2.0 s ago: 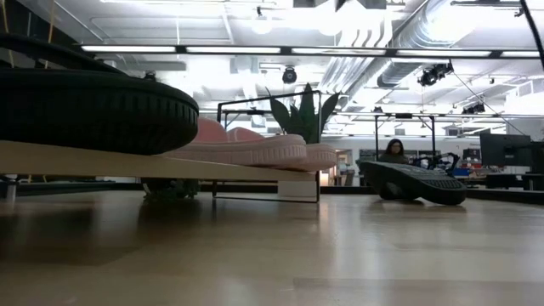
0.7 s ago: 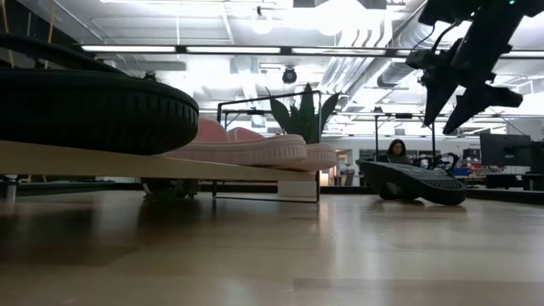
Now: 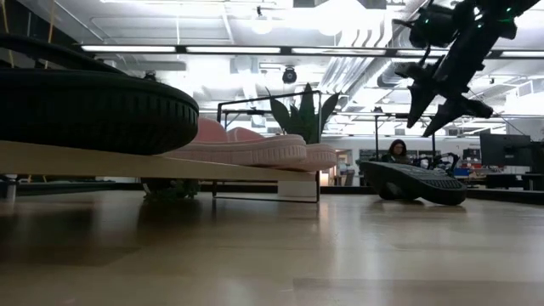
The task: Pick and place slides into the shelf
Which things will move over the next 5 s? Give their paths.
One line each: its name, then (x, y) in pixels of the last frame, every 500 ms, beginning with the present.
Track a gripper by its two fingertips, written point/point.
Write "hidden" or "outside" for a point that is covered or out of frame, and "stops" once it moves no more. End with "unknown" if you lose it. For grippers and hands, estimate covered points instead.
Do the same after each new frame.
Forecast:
black slide sandal: (411, 182) (411, 182) (411, 182) (411, 182) (400, 179) (389, 175) (392, 180) stops
robot's right gripper: (410, 128)/(424, 135) (397, 140)/(411, 147) (409, 148)/(423, 155) (420, 164)/(435, 173) (411, 166)/(425, 177) (390, 148)/(402, 161) (395, 147)/(407, 159) (424, 157)/(440, 168) (424, 157)/(440, 168) (418, 170)/(432, 183) (416, 170)/(429, 185)

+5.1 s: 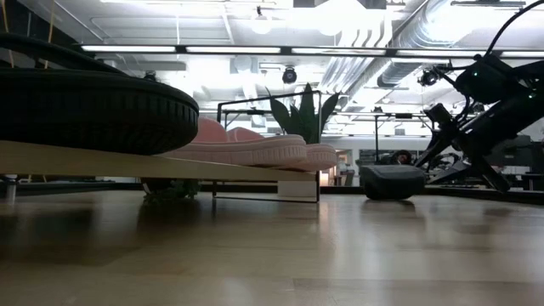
black slide sandal: (392, 181) (394, 181) (394, 182) (394, 183) (394, 183) (392, 183) (388, 182) (385, 180) (374, 148) (366, 90) (362, 19)
robot's right gripper: (414, 168)/(427, 183) (412, 166)/(424, 180) (413, 167)/(431, 187) (409, 169)/(427, 190) (405, 167)/(423, 188) (398, 170)/(415, 192) (390, 169)/(406, 191) (387, 171)/(396, 185) (378, 151)/(383, 160) (376, 88)/(377, 98) (370, 5)/(370, 17)

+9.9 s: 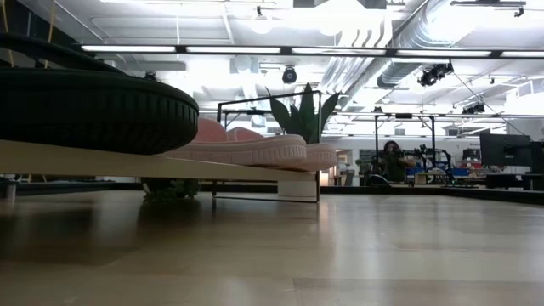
black slide sandal: hidden hidden hidden (235, 2) (225, 0) (236, 0) (244, 0) (247, 0) (247, 0) (247, 0) (255, 0)

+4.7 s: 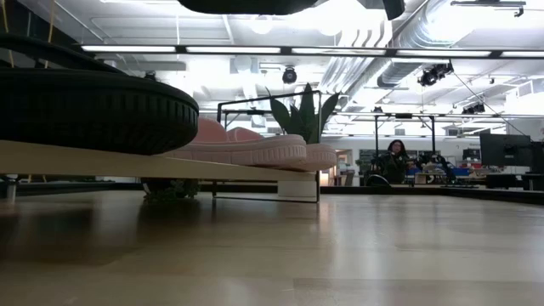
black slide sandal: (247, 0) (260, 1) (272, 1) (267, 6) (251, 13) (234, 20) (218, 24) (201, 24) (189, 56) (189, 67) (190, 87)
robot's right gripper: outside outside outside outside (328, 4)/(329, 6) (295, 30)/(295, 32) (273, 21)/(274, 23) (269, 26)/(270, 28) (254, 60)/(254, 61) (254, 70)/(254, 72) (253, 90)/(254, 91)

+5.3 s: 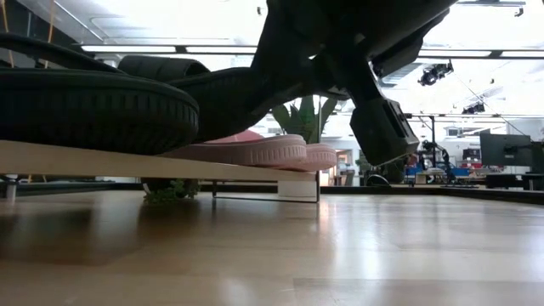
black slide sandal: (187, 101) (185, 110) (180, 112) (186, 120) (192, 128) stops
robot's right gripper: (249, 99)/(249, 100) (246, 106)/(247, 109) (239, 107)/(244, 118) (229, 112)/(245, 144) (233, 124)/(253, 157) (246, 119)/(268, 152) (319, 15)/(343, 42) outside outside outside outside

